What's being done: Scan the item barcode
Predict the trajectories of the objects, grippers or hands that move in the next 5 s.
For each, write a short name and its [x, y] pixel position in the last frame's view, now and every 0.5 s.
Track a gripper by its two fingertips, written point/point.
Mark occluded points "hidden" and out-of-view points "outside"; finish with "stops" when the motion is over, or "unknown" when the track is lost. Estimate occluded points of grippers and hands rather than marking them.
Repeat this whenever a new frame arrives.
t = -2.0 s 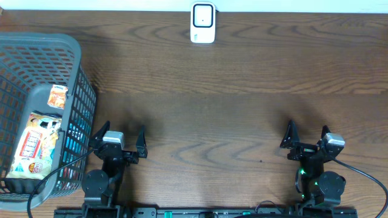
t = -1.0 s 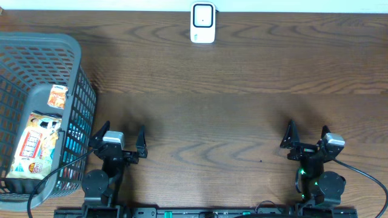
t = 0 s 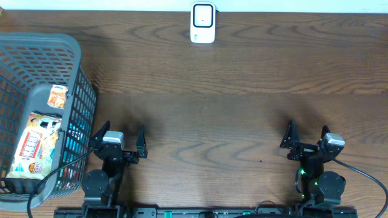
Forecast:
robot's left gripper: [109, 122]/[141, 124] [109, 122]/[141, 124] [109, 122]/[141, 124] [109, 122]/[141, 124] [116, 122]/[146, 125] [105, 105]/[139, 107] [77, 92]/[117, 87] [2, 116]/[26, 77] [5, 139]/[17, 103] [14, 151]/[24, 123] [21, 151]/[31, 125]

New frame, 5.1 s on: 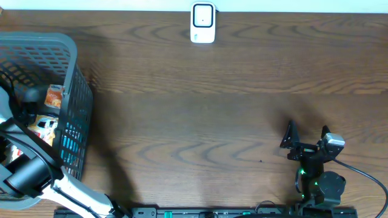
yellow and white wipes bag: [33, 147] [32, 148] [34, 149] [34, 149] [34, 149] [34, 149] [29, 126] [24, 103] [40, 38] [200, 83] [212, 106]
robot's left gripper: [24, 150]/[32, 124] [39, 138]/[39, 137] [4, 118]/[4, 117] [5, 164]/[12, 130] [39, 186]/[21, 163] [45, 173]/[18, 159] [33, 164]/[32, 163] [1, 127]/outside [3, 40]/[3, 38] [185, 67]/[186, 66] [203, 98]/[213, 98]

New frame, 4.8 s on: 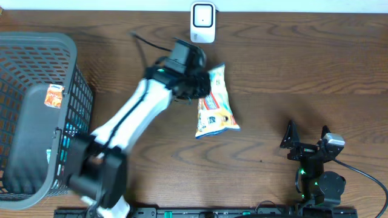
yellow and white wipes bag: [215, 102] [207, 111] [207, 111] [208, 115] [209, 118] [209, 119] [208, 121] [209, 121] [211, 120] stops
robot's left gripper: [208, 89]/[209, 89] [191, 88]/[211, 90] [201, 80]/[202, 80] [203, 98]/[204, 98] [203, 91]/[204, 91] [194, 93]/[195, 93] [183, 87]/[184, 87] [200, 109]/[202, 109] [208, 125]/[209, 125] [202, 120]/[203, 120] [202, 99]/[204, 98]

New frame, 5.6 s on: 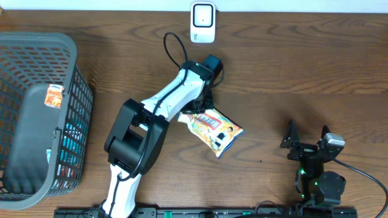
yellow and white wipes bag: [210, 124] [210, 124] [210, 124] [210, 124] [210, 124] [210, 124] [210, 124] [210, 124] [210, 124] [210, 124] [203, 129]
small orange tissue pack: [54, 96] [54, 96] [54, 96] [54, 97] [55, 97] hidden hidden [124, 53] [232, 78] hidden hidden
robot's left gripper: [194, 110]/[195, 110] [139, 66]/[174, 59] [4, 125]/[20, 86] [25, 122]/[44, 94] [42, 116]/[59, 94] [57, 102]/[58, 100] [28, 91]/[29, 89] [120, 64]/[123, 62] [223, 82]/[226, 82] [232, 106]/[235, 105] [216, 118]/[233, 110]

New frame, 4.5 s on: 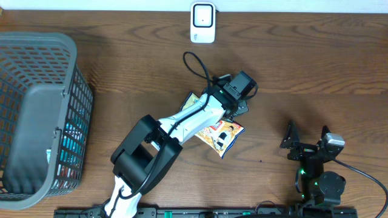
yellow and white wipes bag: [210, 124] [203, 129] [183, 139] [178, 140] [177, 140] [174, 139] stops
robot's left gripper: [232, 106]/[235, 105] [216, 118]/[233, 110] [197, 135]/[214, 134] [190, 124]/[192, 124] [175, 146]/[176, 146] [168, 147]/[169, 147] [163, 117]/[164, 117] [172, 125]/[173, 125] [150, 95]/[176, 91] [32, 90]/[64, 61] [19, 143]/[13, 105]

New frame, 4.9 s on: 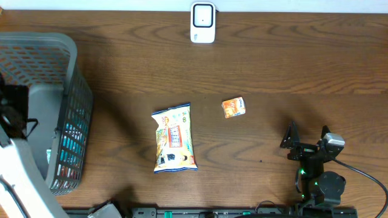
blue mouthwash bottle: [71, 137] [71, 137] [70, 138] [69, 138] [66, 134] [63, 130] [49, 114] [30, 89] [78, 72] [157, 80] [197, 105]
robot's left gripper: [10, 139]/[10, 99] [54, 137]/[29, 116] [68, 140]/[46, 126] [79, 149]/[60, 137] [73, 149]/[59, 137] [67, 145]/[58, 132] [47, 131]/[38, 114] [4, 106]/outside [61, 75]/[52, 52] [149, 74]/[159, 56] [192, 103]/[209, 96]

